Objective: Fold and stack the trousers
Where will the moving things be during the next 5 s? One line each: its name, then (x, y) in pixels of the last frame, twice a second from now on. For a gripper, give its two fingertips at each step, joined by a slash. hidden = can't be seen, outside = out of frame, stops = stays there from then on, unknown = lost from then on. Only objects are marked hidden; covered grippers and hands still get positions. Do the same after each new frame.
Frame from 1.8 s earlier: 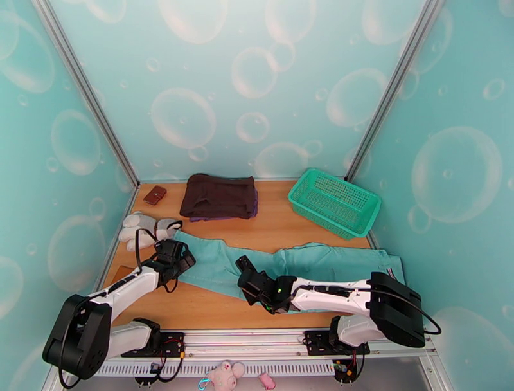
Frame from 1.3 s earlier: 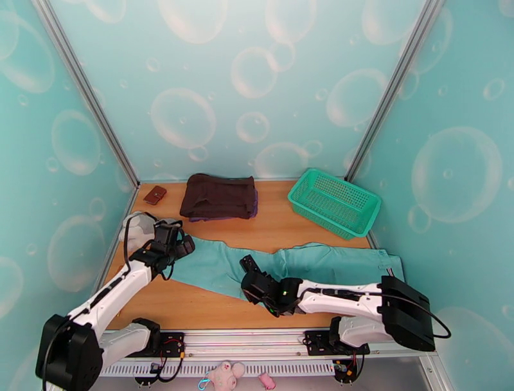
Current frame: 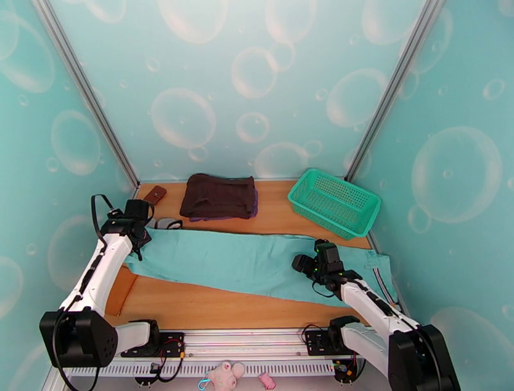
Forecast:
teal trousers: (269, 266) (273, 270) (280, 272) (290, 273) (294, 274) (294, 274) (296, 273) (298, 273) (298, 273) (297, 273) (290, 270)
left gripper: (138, 244)/(141, 247) (160, 245)/(162, 249) (193, 250)/(195, 253) (241, 257)/(242, 261) (261, 254)/(262, 263) (262, 264)/(262, 271) (271, 269)/(278, 276) (271, 264)/(289, 277) (245, 264)/(259, 278) (221, 262)/(226, 274) (210, 261)/(220, 273)
right gripper: (297, 267)/(309, 257) (295, 256)/(310, 248) (295, 250)/(311, 243) (297, 249)/(312, 242) (293, 251)/(309, 244) (289, 253)/(305, 245) (296, 252)/(312, 245) (302, 251)/(318, 245) (295, 256)/(308, 248) (288, 266)/(296, 256) (282, 264)/(288, 253)

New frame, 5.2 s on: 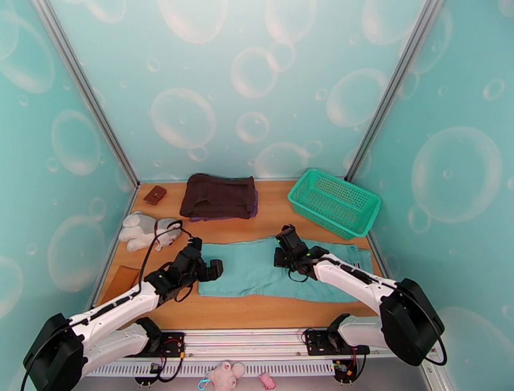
teal trousers: (287, 270) (282, 268) (282, 268) (272, 266) (265, 264) (273, 267) (279, 268) (279, 268) (277, 267) (264, 265) (246, 262)
left gripper: (207, 261)/(218, 273) (206, 262)/(216, 274) (204, 261)/(215, 274) (183, 250)/(195, 259) (167, 241)/(181, 248) (177, 248)/(196, 254) (196, 252)/(208, 263) (196, 263)/(201, 274) (188, 266)/(190, 271) (189, 257)/(191, 260) (193, 243)/(196, 246)
right gripper: (279, 262)/(285, 252) (277, 263)/(283, 253) (269, 262)/(273, 252) (220, 238)/(221, 231) (187, 223)/(187, 219) (237, 251)/(238, 247) (263, 261)/(266, 254) (268, 265)/(276, 256) (299, 265)/(312, 258) (299, 258)/(314, 252) (288, 250)/(305, 245)

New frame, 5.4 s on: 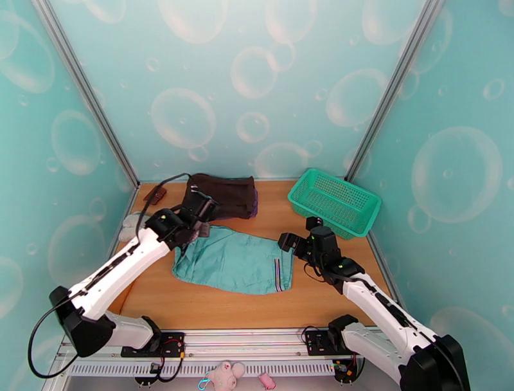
teal trousers: (232, 260) (238, 260) (241, 260) (243, 259) (245, 258) (245, 258) (245, 260) (246, 261) (247, 261) (247, 261) (263, 263)
left gripper: (197, 233)/(199, 236) (234, 253)/(236, 256) (248, 259)/(250, 262) (263, 261)/(264, 265) (278, 264)/(280, 267) (257, 253)/(262, 258) (225, 237)/(234, 245) (218, 238)/(231, 246) (216, 257)/(226, 268) (213, 254)/(218, 262) (236, 250)/(238, 254)
right gripper: (280, 243)/(298, 238) (283, 255)/(298, 248) (287, 269)/(295, 258) (288, 272)/(294, 260) (290, 271)/(295, 260) (284, 263)/(291, 253) (276, 252)/(286, 243) (271, 247)/(284, 239) (276, 267)/(287, 257) (285, 262)/(294, 254) (290, 259)/(300, 251)

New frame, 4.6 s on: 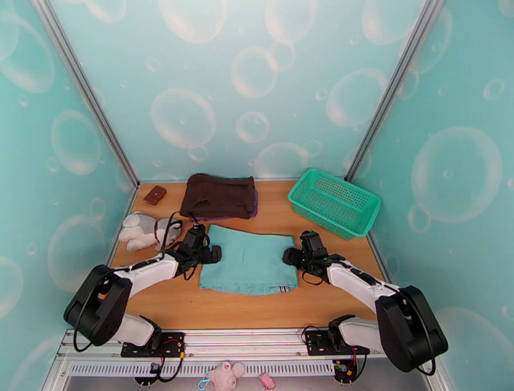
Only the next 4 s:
teal trousers: (247, 261) (267, 263) (267, 216) (261, 203) (239, 175) (222, 187) stops
left gripper: (213, 252)/(216, 260) (241, 249)/(243, 253) (259, 190)/(259, 193) (249, 178)/(250, 181) (217, 154)/(218, 158) (197, 184)/(198, 187) (181, 167)/(194, 176) (159, 235)/(177, 236) (155, 235)/(173, 235)
right gripper: (287, 260)/(296, 253) (290, 258)/(301, 251) (292, 255)/(304, 249) (290, 258)/(303, 251) (288, 258)/(301, 251) (285, 254)/(298, 247) (282, 245)/(297, 239) (305, 237)/(323, 237) (308, 233)/(324, 233)

